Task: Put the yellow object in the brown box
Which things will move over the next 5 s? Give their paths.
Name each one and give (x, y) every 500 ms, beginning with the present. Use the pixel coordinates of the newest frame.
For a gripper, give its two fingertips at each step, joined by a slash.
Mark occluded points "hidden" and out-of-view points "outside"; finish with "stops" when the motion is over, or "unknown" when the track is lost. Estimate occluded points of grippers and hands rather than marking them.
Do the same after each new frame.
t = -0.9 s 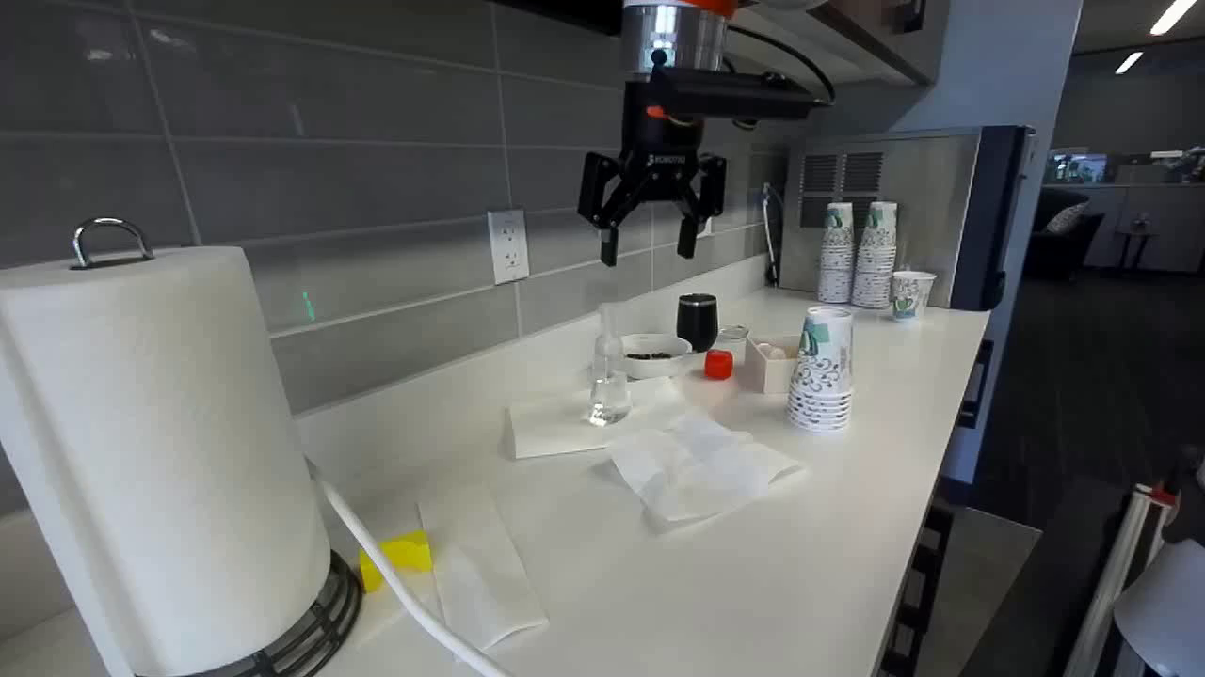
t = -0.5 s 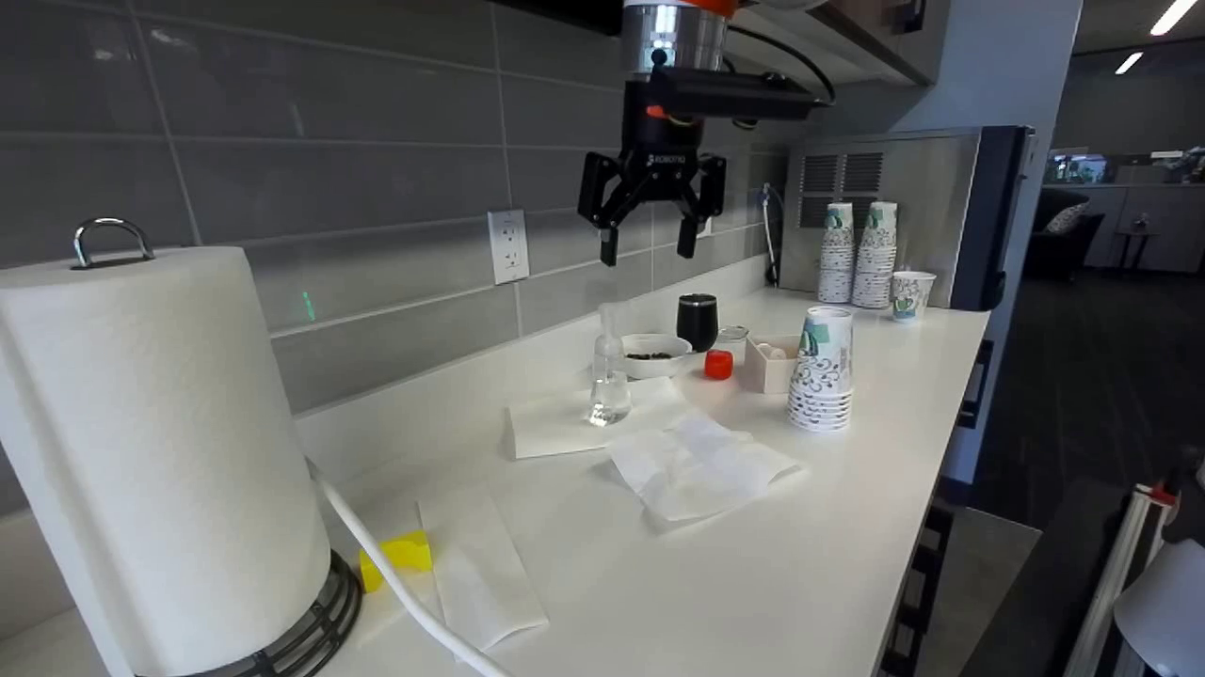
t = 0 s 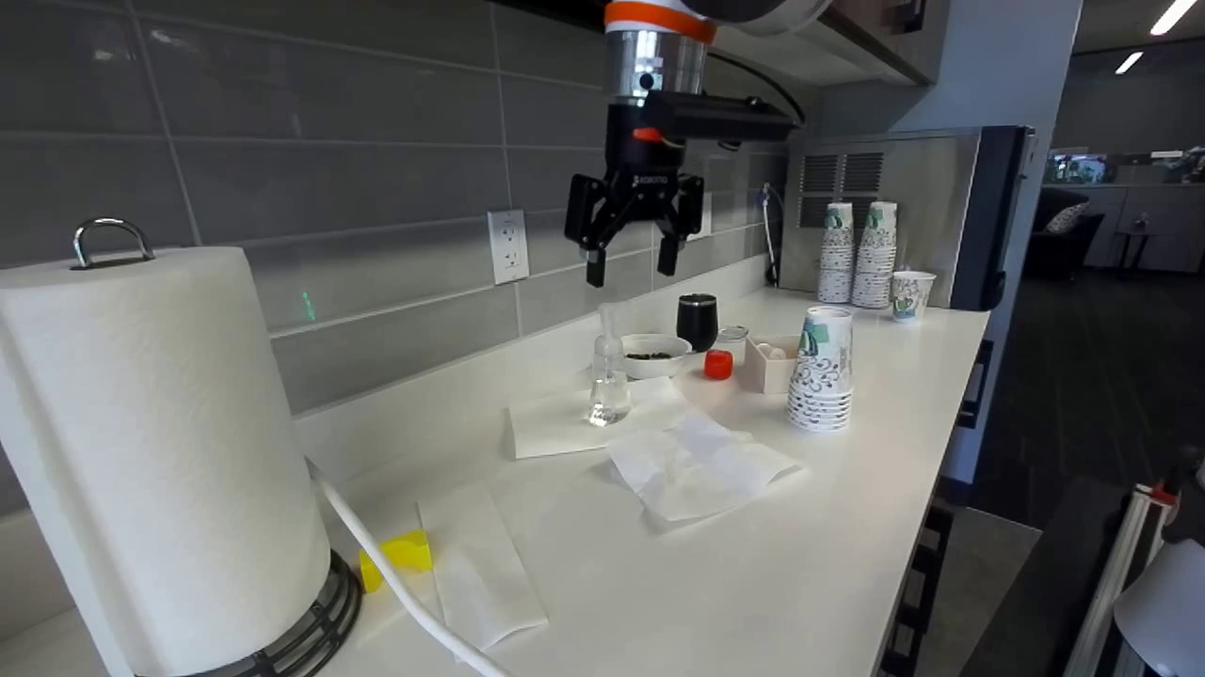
yellow block: (395, 560) (395, 560) (395, 560) (395, 560) (395, 560) (395, 560) (395, 560) (397, 566) (393, 540) (386, 497) (454, 459)
gripper: (665, 273)/(601, 284) (581, 318)/(530, 334) (494, 387)/(455, 415) (464, 448)/(457, 485) (438, 468)/(455, 505) (410, 509)/(432, 551) (399, 527)/(420, 571) (397, 549)/(407, 572) (396, 557)/(399, 566) (389, 496)/(390, 505) (462, 456)/(458, 463)

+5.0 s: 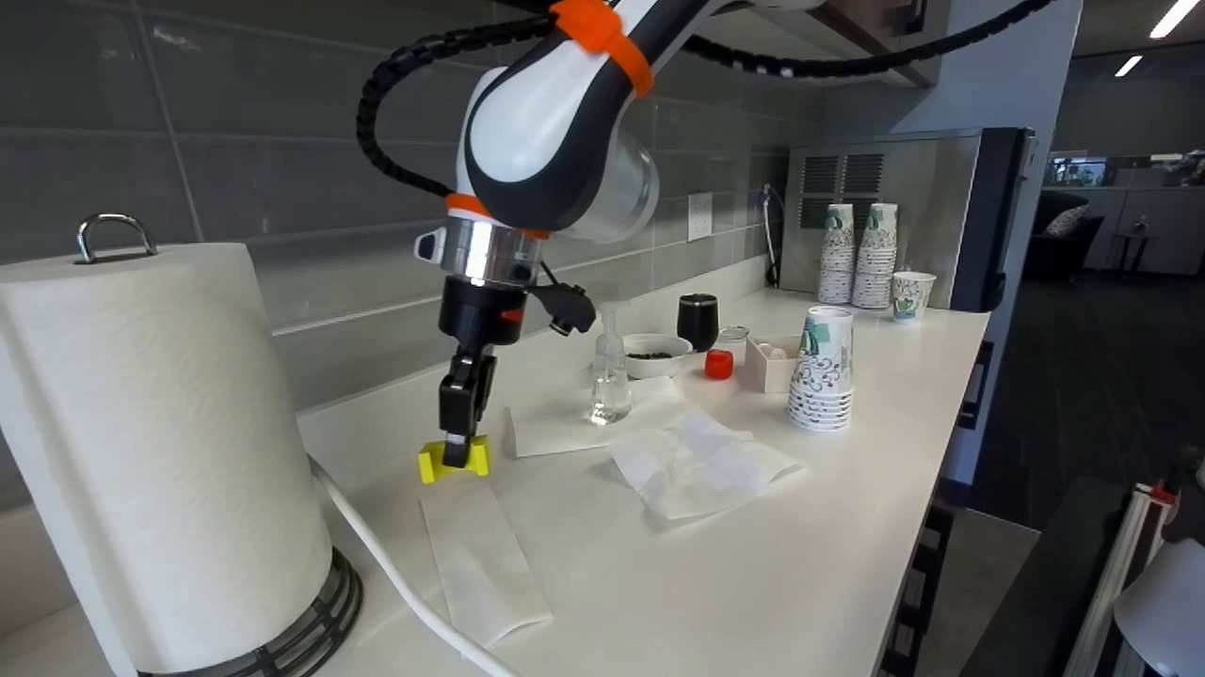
yellow block: (454, 459) (567, 436) (637, 378) (704, 317) (772, 271) (799, 269) (794, 291) (790, 343) (789, 355) stops
gripper: (462, 456)/(458, 463) (575, 441)/(568, 445) (650, 374)/(641, 373) (711, 315)/(701, 313) (780, 277)/(770, 276) (812, 270)/(801, 269) (802, 295)/(792, 294) (799, 324)/(788, 322) (818, 325)/(780, 319) (805, 313)/(757, 306) (766, 286)/(717, 285)

